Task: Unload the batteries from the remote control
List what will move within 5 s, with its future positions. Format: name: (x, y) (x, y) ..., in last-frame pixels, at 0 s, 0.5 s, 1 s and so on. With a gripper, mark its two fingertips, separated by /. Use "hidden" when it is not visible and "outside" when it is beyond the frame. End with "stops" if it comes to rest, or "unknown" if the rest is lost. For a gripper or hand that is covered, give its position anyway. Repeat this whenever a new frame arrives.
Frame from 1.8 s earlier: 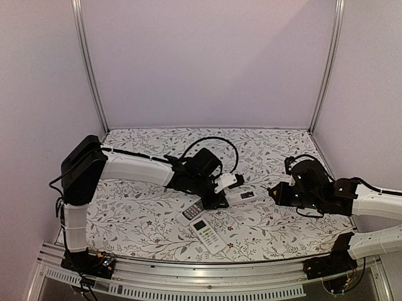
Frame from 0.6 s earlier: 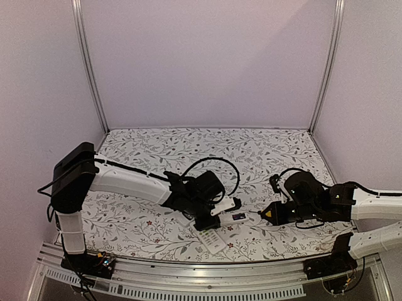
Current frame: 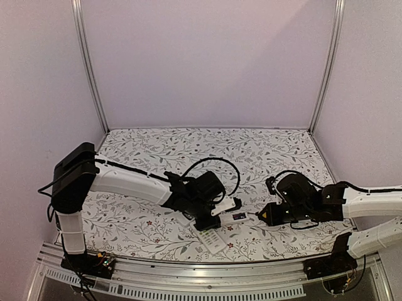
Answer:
small dark battery: (240, 218) (240, 217) (240, 217) (240, 217) (241, 217) (241, 217) (241, 217) (241, 217) (240, 216) (240, 219) (239, 228)
robot's right gripper: (260, 215)/(263, 215) (259, 216)/(262, 216) (259, 214)/(262, 214) (258, 215)/(261, 214) (257, 214)/(260, 214) (258, 215)/(261, 214) (258, 215)/(261, 214) (259, 215)/(262, 215) (258, 214)/(261, 214) (258, 216)/(260, 216) (250, 214)/(252, 214)

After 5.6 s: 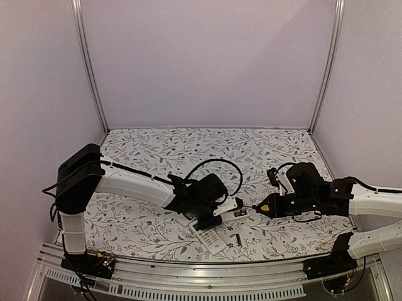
yellow screwdriver: (262, 208) (263, 207) (258, 209) (258, 214) (258, 217) (256, 218) stops
small dark battery: (240, 212) (239, 216) (237, 220) (236, 220) (236, 221) (235, 221) (234, 221) (234, 221) (232, 222) stops
robot's left gripper: (217, 216)/(219, 224) (213, 207)/(217, 224) (203, 192)/(210, 208) (206, 186)/(217, 197) (213, 205)/(224, 209) (219, 212)/(226, 214) (221, 214)/(226, 215) stops
robot's right gripper: (257, 209)/(260, 209) (259, 208)/(262, 208) (255, 212)/(258, 211) (255, 213)/(257, 212) (255, 222)/(257, 222) (251, 222)/(253, 221) (249, 222)/(251, 222) (249, 222)/(251, 222) (246, 219)/(248, 219) (250, 221)/(252, 221) (251, 222)/(253, 222)

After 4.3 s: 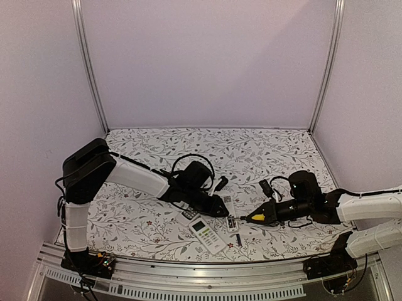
yellow screwdriver: (252, 218) (255, 220) (253, 218) (251, 219) (251, 222) (256, 215) (264, 206) (268, 212) (259, 220) (248, 228) (248, 228)
small dark battery: (231, 222) (231, 222) (231, 222) (231, 221) (233, 214) (245, 210) (260, 213) (263, 213) stops
white remote with dark keypad: (193, 211) (193, 211) (193, 211) (193, 211) (193, 211) (193, 211) (193, 211) (193, 211) (191, 210) (190, 207) (191, 188)
robot's left gripper: (223, 213)/(227, 214) (224, 213)/(227, 214) (224, 213)/(227, 214) (224, 213)/(227, 214) (223, 212)/(227, 213) (215, 207)/(222, 208) (205, 181)/(219, 184) (186, 198)/(203, 205) (188, 201)/(205, 210) (189, 200)/(200, 205) (189, 172)/(199, 170)
robot's right gripper: (247, 219)/(249, 220) (252, 223)/(254, 223) (249, 221)/(251, 221) (246, 222)/(248, 222) (246, 224)/(248, 225) (246, 221)/(248, 222) (259, 206)/(261, 206) (265, 211)/(267, 211) (258, 212)/(268, 213) (253, 201)/(270, 203) (221, 190)/(238, 187)

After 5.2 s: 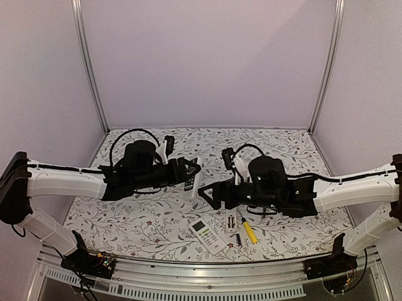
white remote with dark keypad: (192, 179) (190, 176) (189, 175) (188, 174) (188, 173) (188, 174) (187, 172) (185, 170) (183, 169) (183, 169) (184, 165)
white battery cover: hidden hidden hidden hidden hidden hidden hidden hidden (193, 199) (195, 192) (197, 189)
robot's left gripper: (189, 171)/(198, 167) (188, 171)/(196, 165) (185, 169)/(193, 163) (183, 167)/(191, 161) (184, 167)/(191, 160) (184, 167)/(192, 160) (183, 166)/(191, 160) (183, 167)/(191, 161) (177, 163)/(185, 156) (177, 163)/(184, 157) (179, 158)/(184, 154)
robot's right gripper: (199, 191)/(218, 186) (182, 199)/(195, 193) (185, 199)/(190, 196) (186, 200)/(189, 198) (182, 199)/(192, 195) (183, 195)/(188, 192) (185, 195)/(189, 193) (187, 197)/(191, 196) (190, 205)/(195, 203) (195, 206)/(200, 203) (200, 195)/(220, 188)

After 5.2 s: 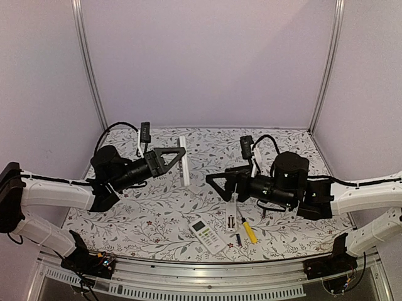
white remote with dark keypad: (184, 161) (187, 167) (188, 171) (188, 173) (199, 174) (200, 187) (198, 196) (194, 202) stops
robot's left gripper: (181, 152)/(184, 150) (190, 154)/(187, 157) (192, 157)/(188, 161) (192, 157)/(188, 163) (170, 143)/(174, 143) (133, 142)/(144, 139) (129, 148)/(140, 146) (129, 149)/(140, 147) (129, 150)/(140, 148) (146, 130)/(158, 131) (150, 139)/(164, 140)
robot's right gripper: (207, 178)/(225, 172) (203, 172)/(219, 164) (177, 185)/(191, 171) (179, 184)/(187, 177) (192, 184)/(201, 177) (198, 200)/(208, 191) (199, 204)/(206, 193) (197, 208)/(205, 194) (195, 207)/(207, 189) (233, 200)/(253, 192) (243, 225)/(258, 220)

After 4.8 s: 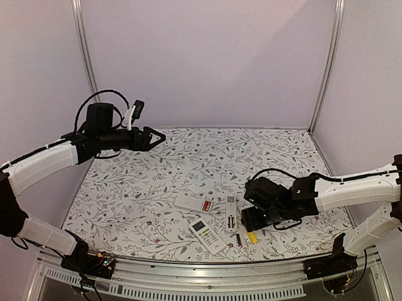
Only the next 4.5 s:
yellow screwdriver: (248, 228) (248, 228) (248, 228) (231, 197) (214, 179) (200, 180) (194, 179) (166, 150) (180, 154) (189, 147)
robot's left gripper: (152, 137)/(165, 138) (149, 138)/(163, 140) (152, 140)/(165, 141) (163, 142)/(173, 145) (180, 153)/(183, 156) (185, 162)/(186, 162) (185, 162)/(185, 162) (150, 134)/(150, 134) (159, 138)/(159, 138) (166, 133)/(166, 133)
robot's right gripper: (242, 221)/(260, 215) (242, 232)/(253, 228) (246, 229)/(250, 229) (236, 197)/(240, 196) (205, 182)/(209, 180) (195, 185)/(198, 182) (192, 186)/(204, 178) (197, 134)/(223, 134) (188, 145)/(207, 145) (187, 145)/(197, 147)

